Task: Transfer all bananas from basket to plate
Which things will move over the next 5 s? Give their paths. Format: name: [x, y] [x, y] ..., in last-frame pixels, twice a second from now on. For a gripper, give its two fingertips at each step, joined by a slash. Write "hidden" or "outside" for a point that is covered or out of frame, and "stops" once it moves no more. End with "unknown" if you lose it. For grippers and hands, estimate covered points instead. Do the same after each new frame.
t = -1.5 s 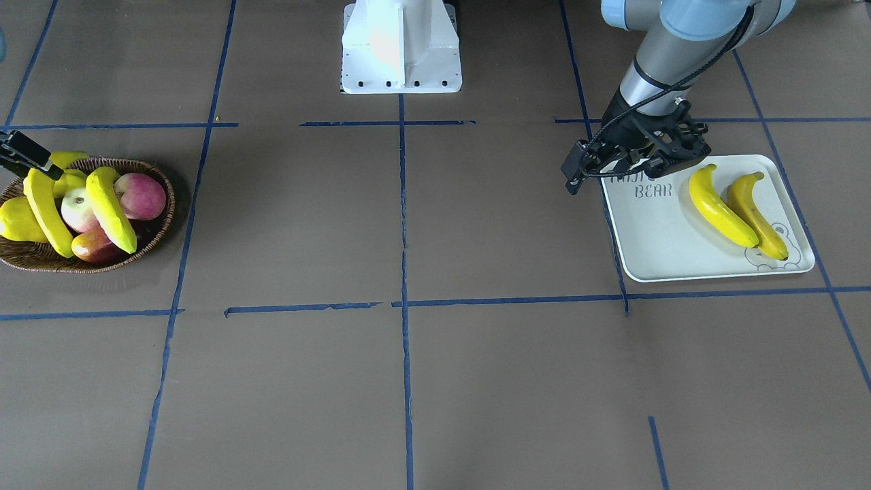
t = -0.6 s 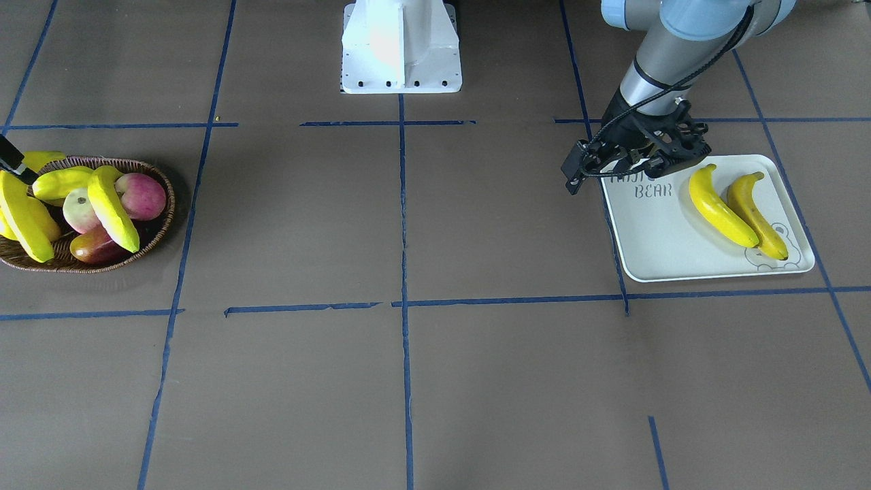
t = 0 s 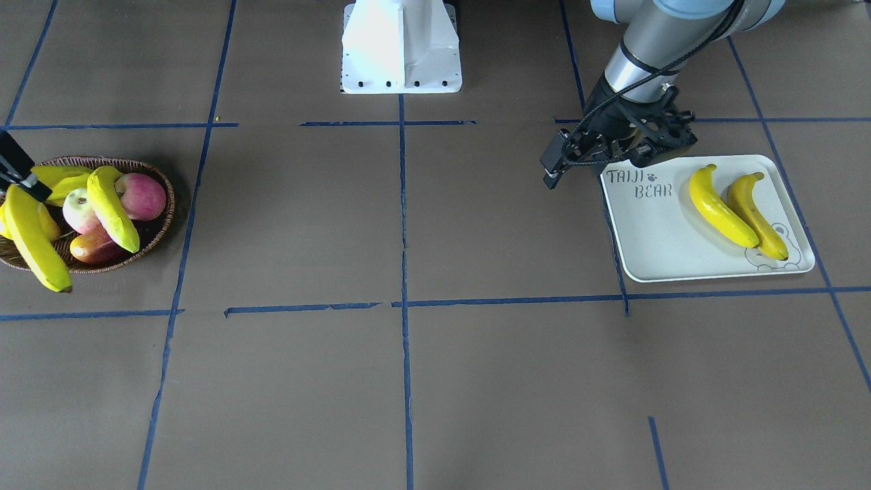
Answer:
long yellow banana: [34, 238] [195, 208] [350, 179] [368, 166] [386, 151] [395, 144] [403, 149] [422, 159] [533, 173] [644, 186] [686, 204]
robot's left gripper: [593, 173]/[550, 185] [542, 164]/[504, 172] [507, 164]/[477, 173] [474, 164]/[451, 175] [422, 164]/[397, 175] [407, 160]/[383, 169] [399, 168]/[389, 171] [424, 184]/[415, 188] [557, 205]/[546, 209] [659, 205]/[647, 209] [693, 224]/[681, 230]
robot's right gripper: [42, 198]/[27, 202] [196, 202]/[175, 208] [352, 150]/[329, 157] [391, 124]/[368, 131] [400, 117]/[378, 124] [402, 116]/[379, 123] [405, 107]/[376, 118] [410, 76]/[356, 100] [355, 84]/[300, 106] [323, 96]/[269, 116] [318, 94]/[263, 113]

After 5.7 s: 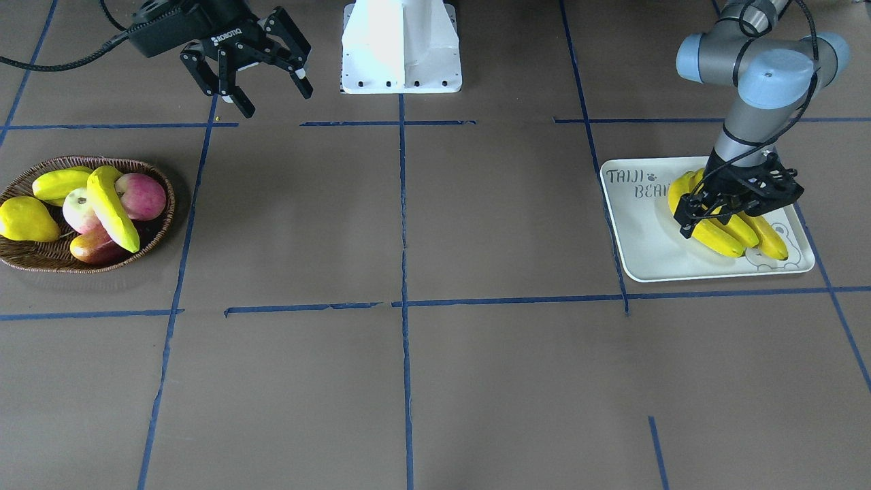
greenish-yellow banana: [112, 208] [112, 208] [112, 208] [112, 208] [112, 208] [112, 209] [113, 209] [109, 204] [105, 198] [194, 184] [295, 169]
robot's left gripper: [720, 222]/[683, 235] [700, 198]/[658, 210] [630, 179]/[587, 194] [589, 171]/[546, 184] [572, 165]/[529, 178] [571, 164]/[527, 177] [570, 164]/[527, 177] [567, 163]/[523, 175] [532, 157]/[490, 160] [488, 157]/[458, 153] [467, 150]/[438, 144]
robot's right gripper: [306, 99]/[251, 117] [231, 119]/[175, 134] [154, 126]/[96, 142] [130, 148]/[80, 169] [116, 167]/[69, 187] [123, 177]/[75, 196] [122, 182]/[94, 193] [102, 184]/[84, 191] [114, 173]/[96, 181] [199, 167]/[183, 175] [309, 144]/[293, 155]

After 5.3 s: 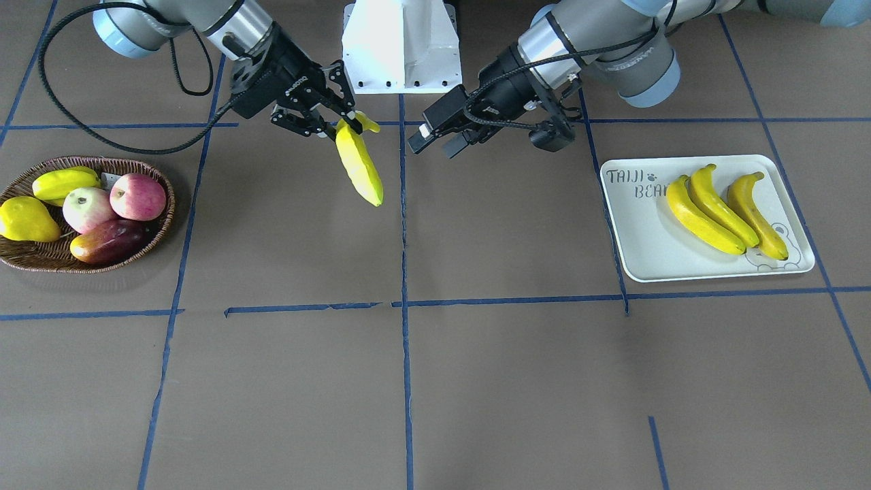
greenish-yellow banana: [359, 159] [368, 157] [376, 155] [385, 153] [394, 154] [417, 169] [448, 184] [531, 201] [614, 218] [649, 226] [652, 229]
robot's left gripper: [440, 154]/[408, 149] [416, 155]/[383, 151] [401, 154]/[367, 150] [396, 157]/[362, 154] [384, 163]/[366, 162] [385, 168]/[373, 168] [451, 208]/[437, 211] [591, 229]/[578, 233] [657, 233]/[642, 238] [688, 225]/[650, 239] [714, 203]/[669, 212]
robot's right gripper: [367, 132]/[350, 142] [385, 125]/[368, 136] [387, 124]/[370, 135] [388, 120]/[371, 132] [389, 118]/[372, 130] [396, 110]/[359, 134] [379, 87]/[332, 116] [332, 94]/[280, 119] [317, 105]/[264, 127] [281, 126]/[223, 145] [143, 173]/[72, 189]

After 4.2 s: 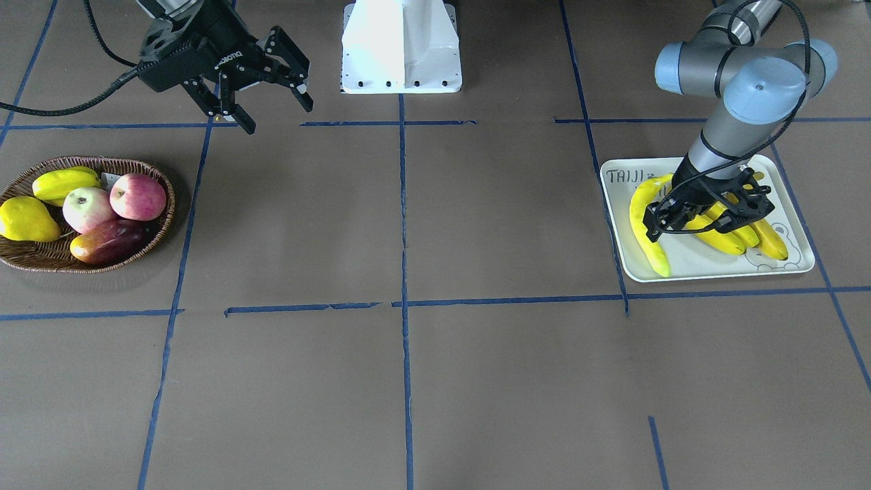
robot's left gripper: [673, 232]/[652, 240] [688, 219]/[648, 233] [751, 191]/[702, 197] [870, 170]/[815, 169] outside outside stops
robot's right gripper: [309, 111]/[255, 132] [240, 142]/[178, 159] [65, 191]/outside outside outside outside outside outside outside outside outside

